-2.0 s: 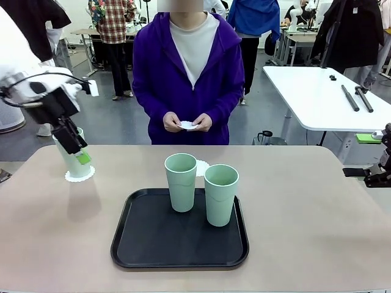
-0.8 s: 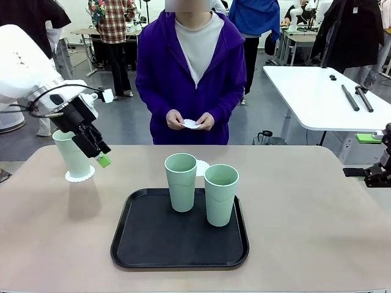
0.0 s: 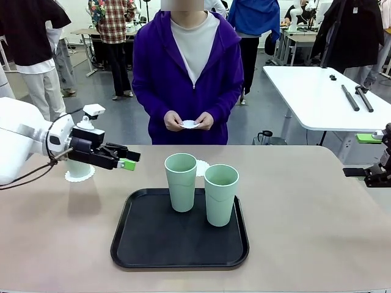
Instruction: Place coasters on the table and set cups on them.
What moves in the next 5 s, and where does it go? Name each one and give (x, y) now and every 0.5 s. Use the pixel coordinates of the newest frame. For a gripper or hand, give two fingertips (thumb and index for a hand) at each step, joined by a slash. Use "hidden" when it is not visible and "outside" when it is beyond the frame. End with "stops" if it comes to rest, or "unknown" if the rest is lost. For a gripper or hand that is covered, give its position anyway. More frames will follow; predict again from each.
robot's left gripper: (134, 166)/(141, 157) (139, 170)/(143, 160) (139, 172)/(144, 162) (140, 184)/(149, 171) (143, 195)/(152, 177) (158, 190)/(162, 173) (166, 190)/(170, 175) (171, 192)/(174, 178) (176, 196)/(179, 181) (182, 199)/(185, 184) (181, 201)/(185, 186)

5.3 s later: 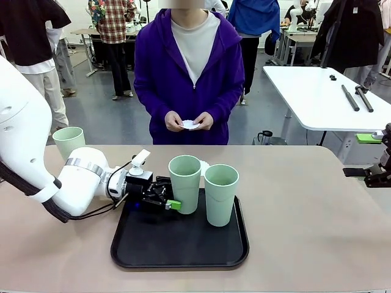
light green cup: (185, 184) (187, 185) (189, 184) (189, 183) (187, 176) (184, 169) (181, 154) (181, 138) (192, 133) (196, 132) (197, 132)
robot's left gripper: (181, 207)/(187, 190) (186, 206)/(193, 188) (190, 205)/(197, 187) (196, 202)/(200, 193) (196, 201)/(199, 193) (189, 197)/(194, 182) (182, 160)/(186, 145) (182, 161)/(186, 147) (194, 150)/(196, 138) (203, 147)/(202, 137) (203, 147)/(203, 136)

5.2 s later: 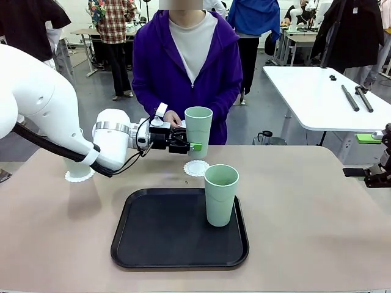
light green cup: (198, 132) (197, 139) (197, 146) stops
robot's left gripper: (203, 147)/(203, 137) (201, 155)/(201, 144) (201, 161)/(202, 150) (203, 163)/(203, 152) (201, 164)/(202, 152) (200, 165)/(200, 152) (197, 163)/(196, 150) (193, 163)/(192, 151) (186, 163)/(184, 151) (173, 163)/(171, 151) (166, 159)/(163, 148)

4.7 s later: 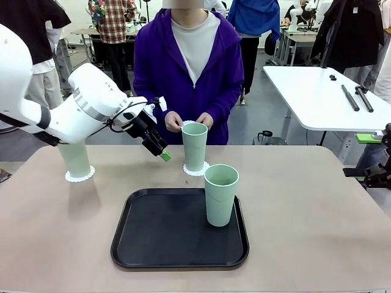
robot's left gripper: (170, 160)/(167, 148) (165, 159)/(162, 147) (165, 150)/(163, 136) (166, 154)/(163, 141) (165, 153)/(163, 140) (106, 133)/(92, 117) (49, 147)/(28, 142) (49, 149)/(28, 144) (49, 145)/(31, 146) outside outside

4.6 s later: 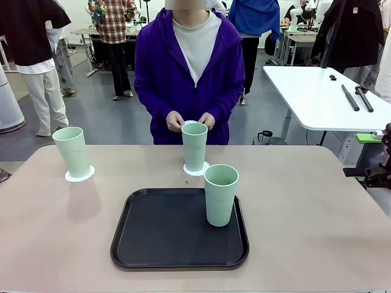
white scalloped coaster: (191, 125) (191, 125) (192, 125) (193, 125) (248, 149) (293, 170) (298, 175) stops
hand on the left: (184, 124)/(185, 128) (184, 124)/(185, 128) (185, 123)/(186, 128) (186, 123)/(186, 128) (185, 125)/(189, 124) (184, 127)/(190, 120) (183, 128)/(187, 121) (186, 125)/(187, 128) (180, 127)/(181, 134) (177, 128)/(178, 135) outside
hand on the right: (197, 123)/(199, 127) (198, 123)/(200, 127) (200, 123)/(202, 127) (202, 123)/(205, 127) (250, 143)/(255, 144) (287, 158)/(294, 157) (279, 150)/(286, 151) (207, 130)/(208, 136) (173, 128)/(171, 138) (169, 130)/(166, 140) outside
robot's right gripper: (346, 171)/(357, 139) (345, 171)/(357, 139) (346, 171)/(357, 139) (346, 171)/(357, 139) (346, 171)/(357, 139) (346, 171)/(357, 139) (346, 171)/(357, 139) (347, 172)/(357, 140) (358, 147)/(355, 125) (324, 136)/(317, 136) (304, 150)/(295, 160)

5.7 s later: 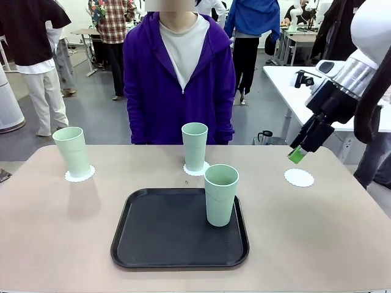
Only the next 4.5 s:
robot's right gripper: (293, 148)/(292, 159) (279, 141)/(284, 153) (269, 154)/(273, 163) (271, 152)/(275, 161) (262, 158)/(269, 174) (253, 176)/(257, 192) (240, 187)/(245, 204) (234, 187)/(239, 205) (228, 190)/(234, 208) (222, 193)/(228, 211)

